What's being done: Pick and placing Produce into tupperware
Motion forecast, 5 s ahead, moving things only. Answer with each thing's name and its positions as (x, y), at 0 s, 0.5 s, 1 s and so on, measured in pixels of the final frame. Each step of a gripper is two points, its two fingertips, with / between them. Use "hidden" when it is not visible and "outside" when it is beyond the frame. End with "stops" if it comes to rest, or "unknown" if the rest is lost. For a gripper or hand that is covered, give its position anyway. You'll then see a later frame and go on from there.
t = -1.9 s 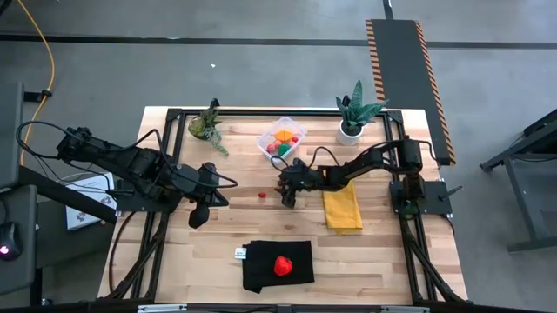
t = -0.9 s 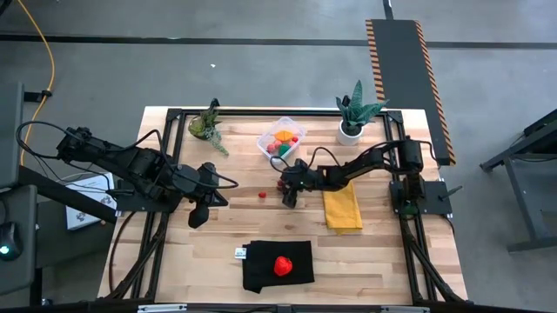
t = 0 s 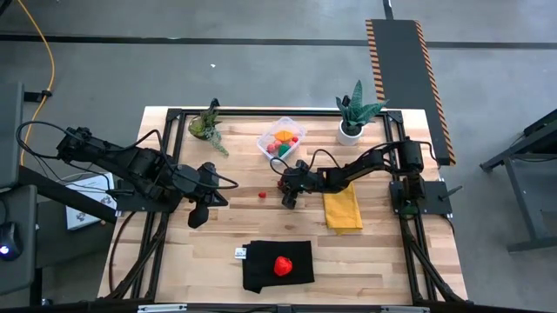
small dark red berry: (280, 183) (275, 180) (269, 176) (273, 160) (280, 140) (287, 120) hidden hidden hidden hidden (286, 141)
robot's left gripper: (227, 204)/(227, 204) (227, 204)/(227, 204) (227, 204)/(227, 204) (227, 204)/(227, 204) (227, 204)/(227, 204) (228, 203)/(228, 203) (228, 202)/(228, 202) (228, 202)/(228, 202) (229, 200)/(229, 200) (230, 193)/(230, 193) (227, 192)/(227, 192)
robot's right gripper: (278, 189)/(280, 183) (278, 187)/(279, 184) (268, 180)/(269, 178) (266, 163)/(268, 160) (272, 147)/(274, 145) (280, 123)/(282, 120) (294, 107)/(296, 105) (294, 111)/(296, 110) (291, 125)/(293, 123) (286, 133)/(288, 131) (283, 139)/(285, 137)

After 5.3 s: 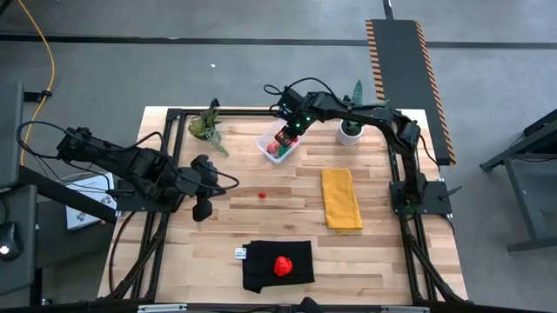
robot's left gripper: (225, 193)/(225, 193) (221, 194)/(221, 194) (217, 200)/(217, 200) (214, 201)/(214, 201) (211, 179)/(211, 179) (225, 185)/(225, 185) (225, 193)/(225, 193) (213, 198)/(213, 198) (219, 200)/(219, 200) (225, 205)/(225, 205) (226, 206)/(226, 206)
robot's right gripper: (284, 138)/(286, 136) (283, 139)/(288, 134) (277, 145)/(281, 140) (284, 135)/(288, 129) (286, 141)/(291, 134) (286, 143)/(291, 136) (286, 140)/(292, 134) (287, 139)/(292, 133) (290, 141)/(295, 135) (291, 147)/(295, 139) (291, 148)/(295, 141)

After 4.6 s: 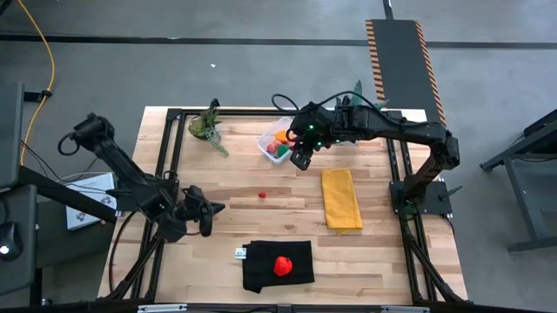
robot's left gripper: (225, 206)/(225, 206) (226, 206)/(227, 207) (226, 205)/(229, 210) (232, 202)/(235, 206) (240, 196)/(242, 200) (244, 199)/(247, 206) (251, 192)/(254, 200) (255, 191)/(257, 199) (256, 192)/(257, 201) (262, 194)/(263, 202) (264, 193)/(265, 201)

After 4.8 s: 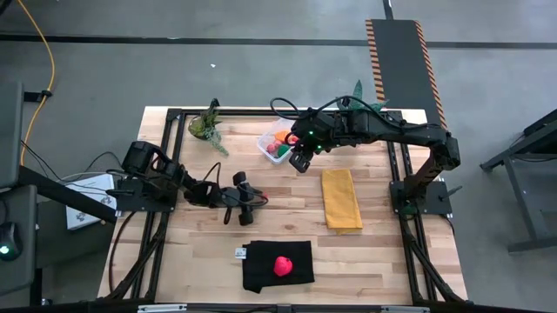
small red raspberry: (262, 195) (263, 196) (263, 197) (264, 197) (256, 197) (243, 194) (228, 188) (216, 176) (205, 146) (194, 115) (201, 102)
robot's left gripper: (262, 194)/(263, 202) (265, 194)/(267, 203) (267, 196)/(268, 203) (267, 196)/(268, 202) (262, 192)/(263, 199) (246, 193)/(247, 199) (231, 188)/(232, 195) (218, 173)/(219, 180) (211, 145)/(214, 152) (196, 108)/(201, 115) (198, 93)/(204, 100)
robot's right gripper: (292, 151)/(297, 144) (292, 151)/(297, 144) (292, 151)/(297, 144) (294, 152)/(298, 145) (294, 151)/(298, 144) (292, 150)/(297, 143) (289, 149)/(294, 142) (285, 146)/(290, 140) (282, 145)/(287, 138) (280, 142)/(285, 135) (280, 141)/(285, 134)

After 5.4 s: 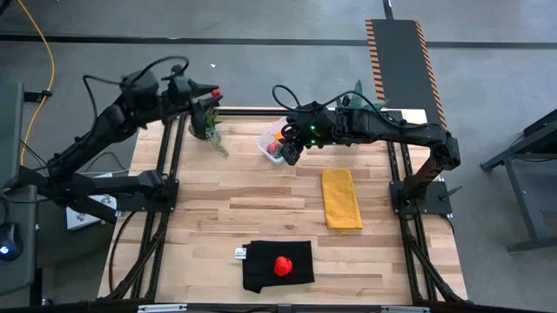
small red raspberry: (215, 92) (228, 90) (251, 101) (265, 112) hidden hidden hidden hidden (274, 151) stops
robot's left gripper: (218, 87)/(221, 94) (230, 87)/(232, 93) (253, 99)/(254, 104) (266, 111)/(268, 116) (274, 118)/(276, 123) (274, 131)/(275, 136) (274, 136)/(275, 141) (272, 136)/(274, 143) (275, 134)/(276, 139) (282, 121)/(282, 122) (273, 112)/(273, 112)
robot's right gripper: (280, 141)/(285, 134) (280, 142)/(285, 136) (290, 134)/(295, 128) (302, 133)/(308, 126) (303, 133)/(309, 127) (305, 134)/(310, 127) (306, 135)/(311, 128) (306, 135)/(311, 128) (308, 135)/(314, 128) (308, 139)/(313, 131) (324, 139)/(329, 132)

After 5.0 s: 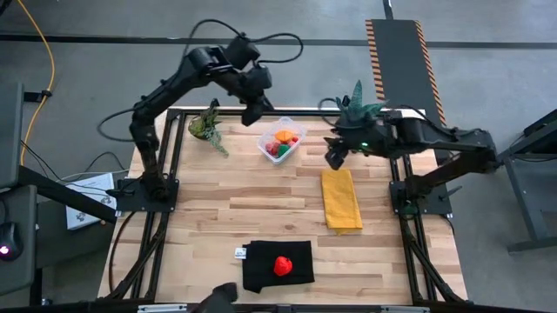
robot's left gripper: (273, 112)/(273, 112) (235, 109)/(235, 109) (198, 111)/(198, 111) (204, 148)/(204, 148) (222, 203)/(222, 203) (219, 227)/(219, 227) (208, 251)/(208, 251) (188, 261)/(188, 261) (185, 259)/(185, 259) (184, 258)/(184, 258) (185, 254)/(185, 254)
robot's right gripper: (324, 139)/(329, 132) (325, 149)/(325, 149) (307, 162)/(307, 162) (297, 183)/(297, 183) (297, 207)/(297, 207) (311, 225)/(311, 225) (306, 243)/(306, 243) (284, 255)/(285, 245) (283, 264)/(284, 253) (288, 263)/(289, 248) (279, 257)/(290, 244)

